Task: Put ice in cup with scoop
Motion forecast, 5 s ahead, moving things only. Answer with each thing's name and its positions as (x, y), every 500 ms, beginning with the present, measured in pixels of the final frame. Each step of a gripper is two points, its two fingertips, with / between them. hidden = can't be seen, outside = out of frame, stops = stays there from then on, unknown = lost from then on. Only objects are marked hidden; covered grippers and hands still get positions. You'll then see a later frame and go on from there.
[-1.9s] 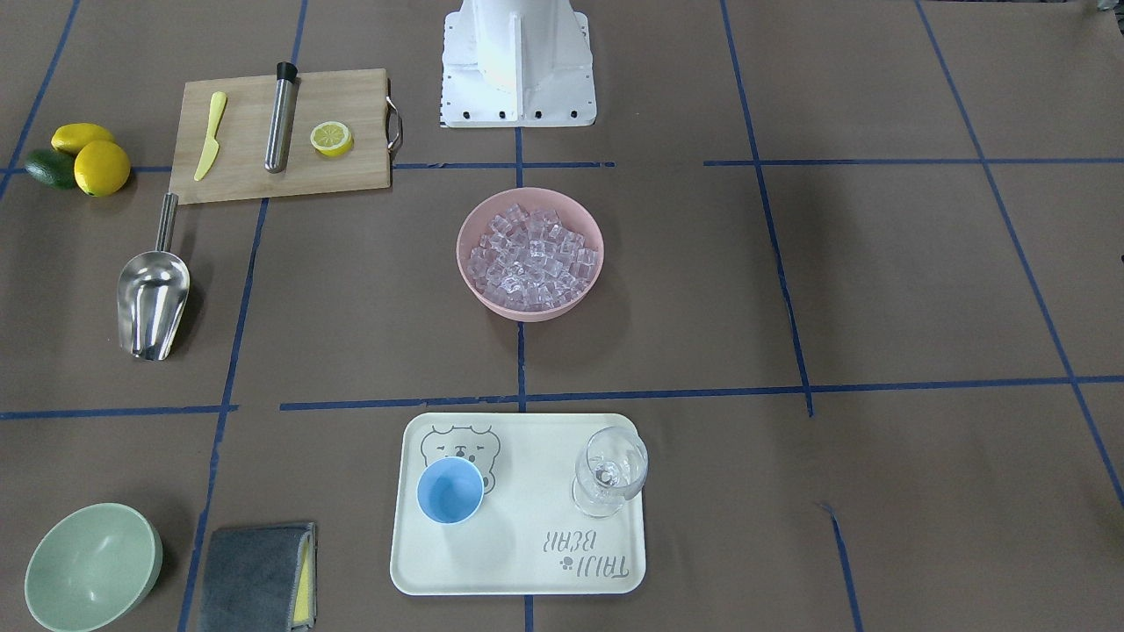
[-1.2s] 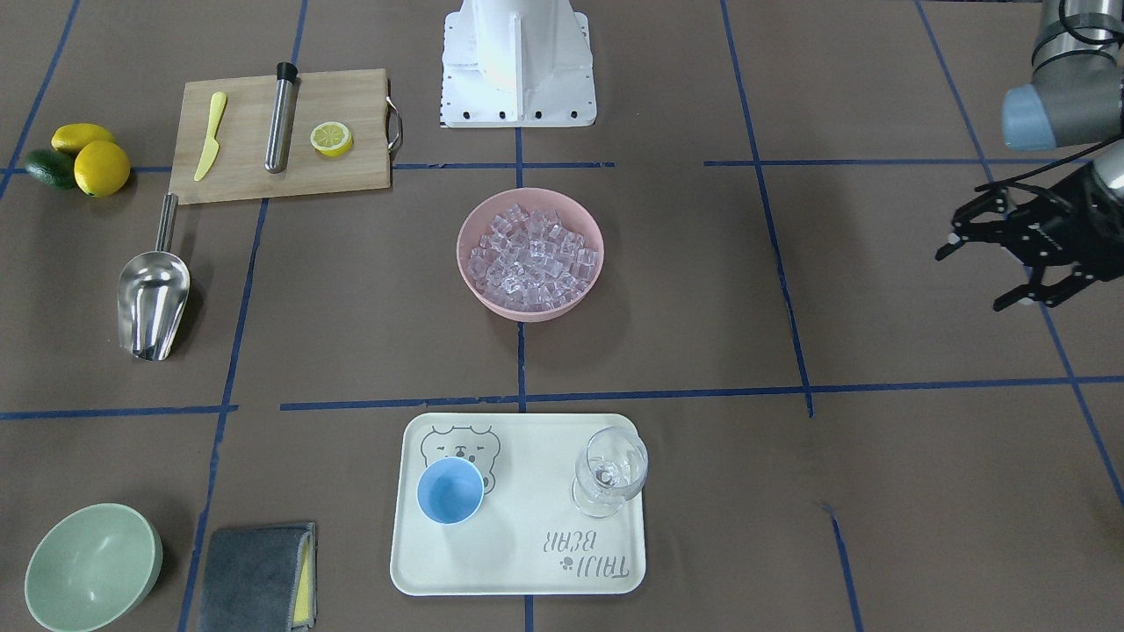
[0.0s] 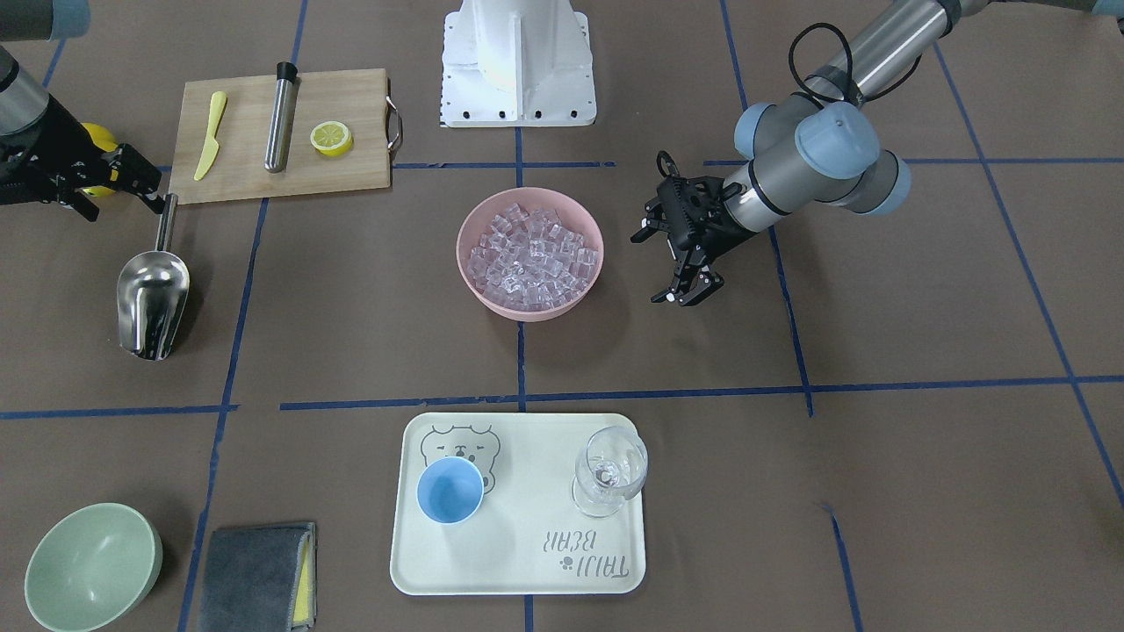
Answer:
metal scoop: (155, 291) (155, 291) (156, 290) (173, 275) (191, 260) (267, 239) (342, 229) (415, 224) (438, 221) (451, 218) (464, 216)
robot's right gripper: (163, 211)/(101, 217) (192, 215)/(131, 218) (198, 221)/(149, 224) (190, 219)/(175, 221) (185, 203)/(170, 209) (228, 197)/(216, 207) (306, 202)/(295, 214) (339, 191)/(330, 201) (349, 170)/(342, 181) (363, 161)/(358, 172) (383, 167)/(378, 179)

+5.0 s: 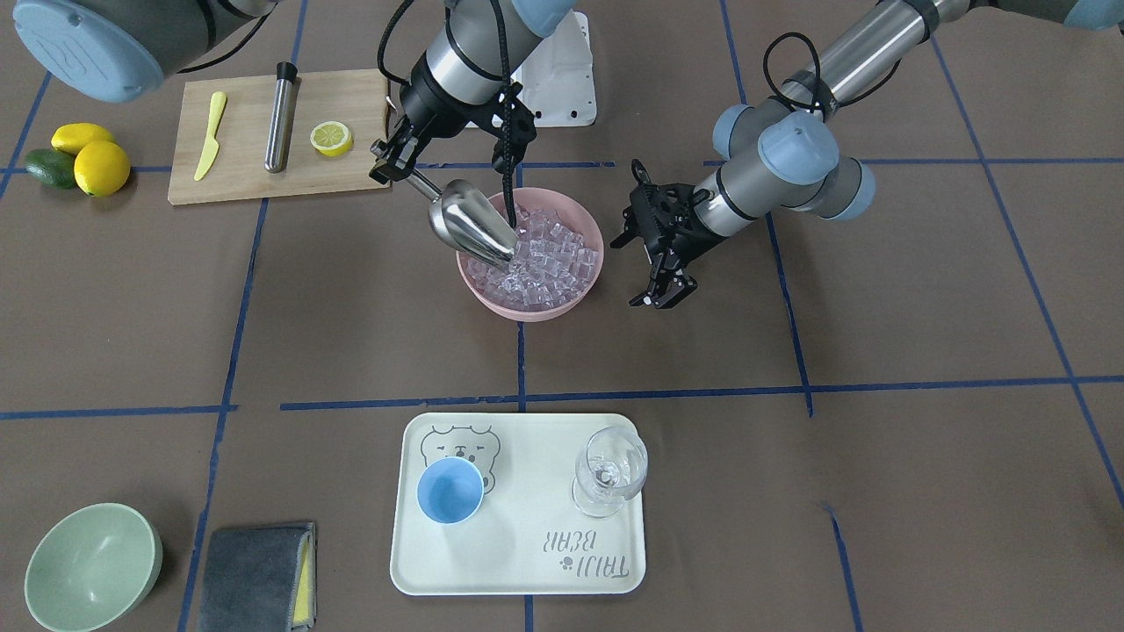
metal scoop: (464, 216) (469, 219) (474, 221) (476, 222) (471, 218) (484, 221) (496, 225) (504, 235) (511, 246) (505, 247) (495, 252)
robot's left gripper: (631, 306)/(612, 253) (629, 306)/(610, 253) (626, 305)/(608, 252) (625, 305)/(606, 251) (624, 304)/(605, 251) (622, 304)/(605, 250) (621, 302)/(604, 249) (620, 301)/(602, 247) (616, 300)/(599, 246) (608, 298)/(591, 244) (605, 297)/(589, 242)
robot's right gripper: (382, 167)/(377, 179) (397, 169)/(392, 180) (404, 173)/(400, 185) (385, 170)/(380, 182) (382, 166)/(376, 178) (399, 172)/(395, 184) (415, 189)/(411, 201) (415, 212)/(411, 223) (417, 222)/(412, 234) stops

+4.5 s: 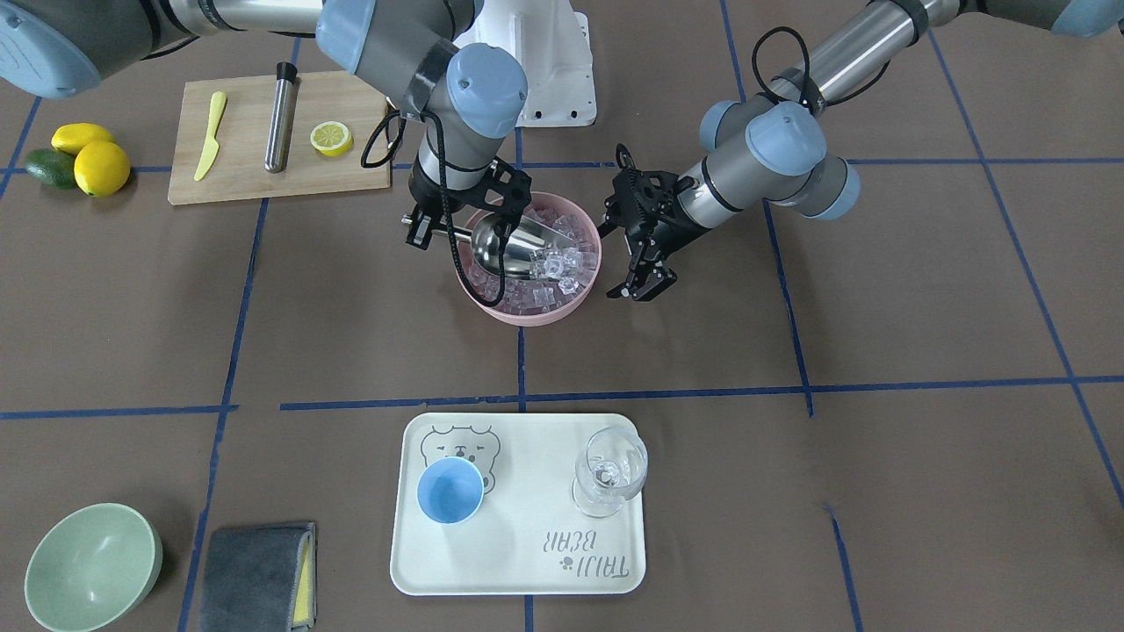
metal scoop: (504, 248) (494, 253) (484, 258) (475, 263) (445, 302) (419, 361) (393, 423) (373, 433) (360, 422) (350, 416) (335, 408)
clear ice cubes: (551, 262) (531, 267) (511, 272) (491, 277) (459, 318) (438, 378) (418, 441) (437, 479) (454, 491) stops
robot's left gripper: (607, 298)/(591, 244) (605, 296)/(588, 242) (606, 296)/(589, 241) (608, 296)/(591, 241) (616, 300)/(598, 245) (622, 305)/(603, 249) (630, 307)/(610, 252) stops
robot's right gripper: (420, 230)/(416, 241) (422, 228)/(417, 240) (411, 230)/(406, 242) (383, 242)/(377, 255) (342, 308)/(332, 321) (302, 346)/(289, 360) (285, 360)/(272, 375) (263, 347)/(251, 362) (238, 338)/(226, 354) (231, 340)/(220, 357) (237, 306)/(222, 317)

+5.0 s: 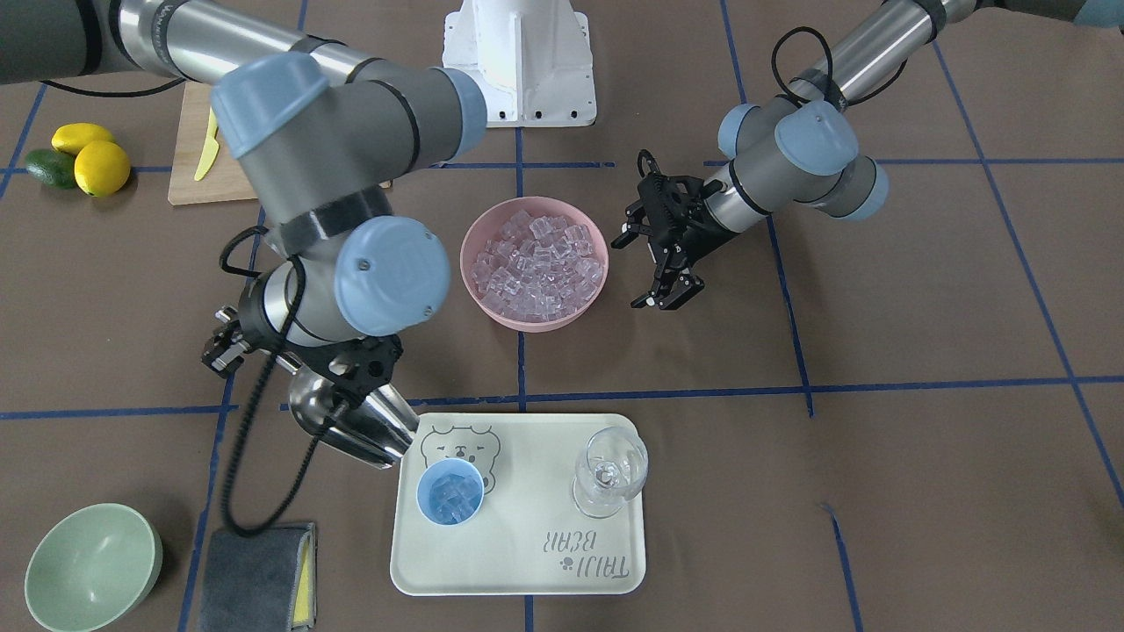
metal scoop: (341, 411) (273, 374) (206, 337) (180, 316) (190, 312) (192, 317) stops
robot's left gripper: (636, 309)/(615, 254) (686, 333)/(658, 278) (809, 376)/(761, 327) (948, 356)/(886, 317) (967, 350)/(903, 313) (969, 350)/(905, 313) (986, 348)/(920, 314) (1085, 336)/(1009, 314) outside/(1097, 270) outside/(1090, 248) outside/(1117, 242)
robot's right gripper: (238, 312)/(223, 324) (220, 250)/(201, 254) (211, 241)/(193, 241) (204, 219)/(188, 219) (217, 229)/(202, 228) (222, 241)/(207, 241) (236, 243)/(189, 238) (161, 273)/(90, 258) (4, 299)/outside outside outside

